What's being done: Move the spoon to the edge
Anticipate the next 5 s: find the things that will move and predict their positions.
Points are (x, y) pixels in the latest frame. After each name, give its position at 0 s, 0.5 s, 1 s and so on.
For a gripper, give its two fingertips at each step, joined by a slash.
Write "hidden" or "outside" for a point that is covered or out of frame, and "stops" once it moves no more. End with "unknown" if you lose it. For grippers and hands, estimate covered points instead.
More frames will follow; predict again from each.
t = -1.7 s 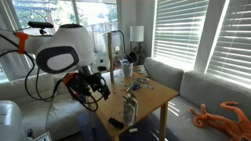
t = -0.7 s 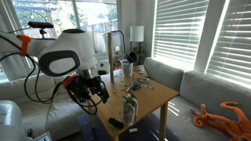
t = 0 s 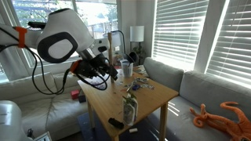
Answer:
gripper: (116, 79)/(105, 76) (126, 71)/(113, 71) (126, 71)/(113, 71) (131, 69)/(119, 66) (134, 73)/(123, 71) (135, 76)/(124, 74) (133, 79)/(122, 77) (131, 83)/(120, 81) (133, 84)/(122, 83) stops

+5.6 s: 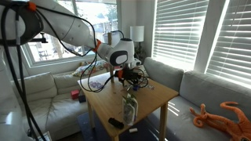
metal spoon: (131, 85) (130, 85) (129, 85) (117, 86) (104, 81) (95, 72) (93, 72) (88, 73) (86, 75) (85, 77) (85, 79)
gripper: (134, 87)/(124, 86) (130, 86)/(126, 85) (128, 86)/(127, 86) (122, 87)/(121, 87) (105, 85)/(104, 85) (94, 73)/(92, 73) (94, 73)/(92, 74) (88, 74)/(87, 74) (87, 75)/(86, 76) (85, 77)/(84, 77) (86, 79)/(85, 79)

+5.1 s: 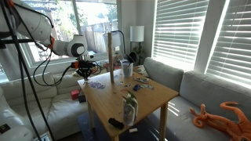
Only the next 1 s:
gripper: (87, 80)/(86, 80) (88, 80)/(84, 80) (90, 72)/(81, 74)

